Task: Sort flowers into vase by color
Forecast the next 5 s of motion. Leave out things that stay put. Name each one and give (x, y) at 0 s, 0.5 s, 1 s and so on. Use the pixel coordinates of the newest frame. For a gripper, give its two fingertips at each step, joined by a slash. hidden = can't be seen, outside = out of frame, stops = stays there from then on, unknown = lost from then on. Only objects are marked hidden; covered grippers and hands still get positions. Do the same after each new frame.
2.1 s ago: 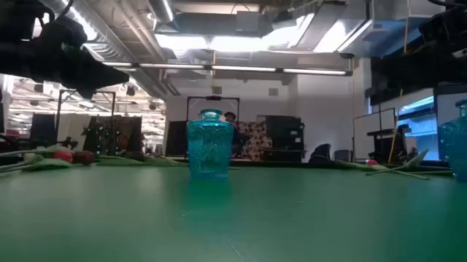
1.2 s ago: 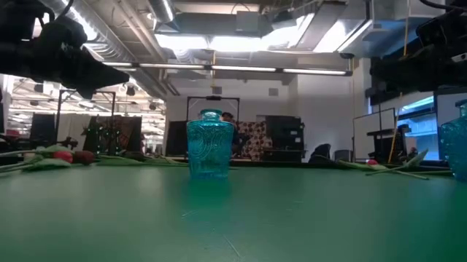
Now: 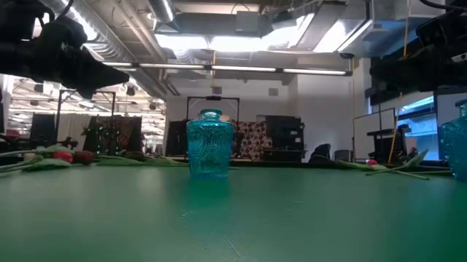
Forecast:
robot's left gripper: (128, 79)/(128, 79) (128, 79)/(128, 79) (127, 29)/(127, 29) (128, 10)/(128, 10) (139, 72)/(139, 72) (163, 64)/(163, 64) (163, 50)/(163, 50) (197, 48)/(197, 48) (185, 91)/(185, 91) (166, 116)/(166, 116) (171, 112)/(171, 112)

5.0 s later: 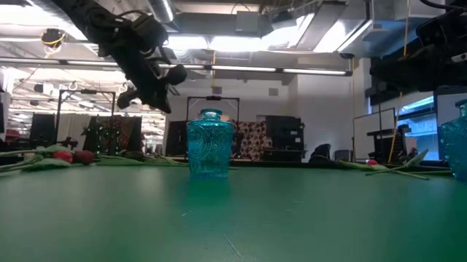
dark purple tulip: (150, 159) (150, 159) (150, 159) (150, 159) (150, 159) (147, 159) (146, 158) (145, 159) (153, 131) (162, 96) (171, 65)
robot's left gripper: (171, 112)/(171, 112) (142, 130)/(142, 130) (143, 146)/(150, 144) (143, 157)/(152, 153) (138, 155)/(146, 151) (118, 155)/(128, 153) (134, 157)/(144, 154) (129, 162)/(139, 161) (136, 164)/(137, 164) (156, 122)/(157, 122) (193, 35)/(193, 34)

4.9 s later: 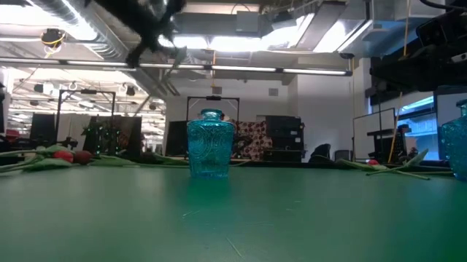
dark purple tulip: (170, 68) (177, 51) (194, 38) (212, 41) (209, 56) (209, 73) (214, 93) stops
robot's left gripper: (185, 55)/(186, 55) outside outside outside (213, 2)/(214, 1) (210, 31)/(214, 21) (193, 59)/(200, 50) (136, 98)/(147, 96) (144, 113)/(154, 112) (153, 141)/(163, 137) (158, 151)/(166, 147)

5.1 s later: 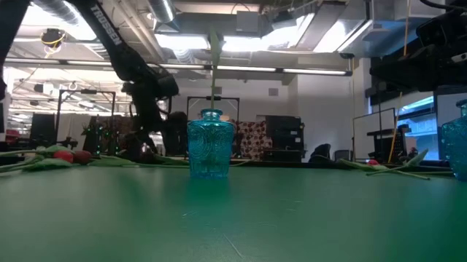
dark purple tulip: (184, 161) (183, 161) (177, 161) (169, 144) (162, 115) (161, 75) (161, 33) (198, 30) (211, 33) (205, 46) (205, 58)
robot's left gripper: (159, 155)/(168, 151) (158, 163)/(166, 159) (157, 164)/(161, 162) (157, 156)/(157, 156) (165, 112)/(165, 112) (154, 29)/(154, 29) outside outside outside outside (207, 7)/(207, 7)

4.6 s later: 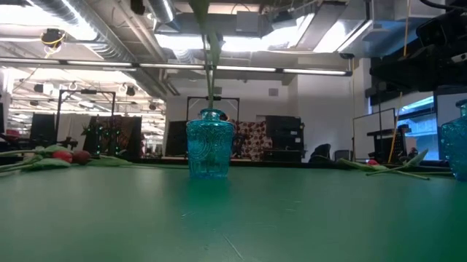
dark purple tulip: (214, 93) (212, 90) (210, 84) (206, 77) (209, 81) (212, 93) stops
dark purple tulip: (204, 48) (205, 60) (205, 71) (204, 79) (204, 88) (203, 93) (205, 94) stops
robot's left gripper: outside (207, 11)/(207, 11) (206, 18)/(207, 17) (200, 20)/(207, 11) (170, 23)/(176, 14) (136, 15)/(136, 1) (146, 13)/outside (149, 34)/(150, 26) (156, 61)/(156, 60) (120, 57)/(119, 57) (118, 82)/(118, 82)
robot's right gripper: (371, 78)/(369, 79) (371, 78)/(369, 79) (371, 78)/(369, 79) (371, 78)/(369, 79) (371, 78)/(369, 79) (371, 78)/(369, 79) (371, 78)/(369, 79) (368, 45)/(366, 47) (339, 70)/(340, 70) (334, 114)/(344, 117) (347, 150)/(357, 151)

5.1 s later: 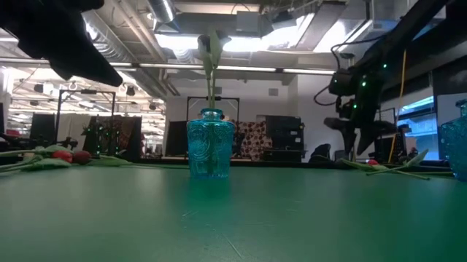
dark purple tulip: (369, 168) (369, 168) (367, 168) (365, 168) (364, 168) (358, 152) (308, 72) (265, 45) (226, 35) (225, 49) (221, 64)
robot's left gripper: (122, 85)/(122, 85) (130, 85)/(130, 85) (132, 83)/(132, 83) (132, 83)/(132, 83) (134, 82)/(134, 82) (125, 79)/(125, 78) (121, 69)/(121, 69) (117, 63)/(117, 63) (121, 57)/(121, 57) stops
robot's right gripper: (346, 153)/(357, 154) (344, 161)/(350, 161) (342, 165)/(347, 165) (333, 164)/(338, 164) (339, 174)/(344, 173) (327, 149)/(328, 149) (284, 42)/(284, 42) outside outside outside outside/(222, 0)

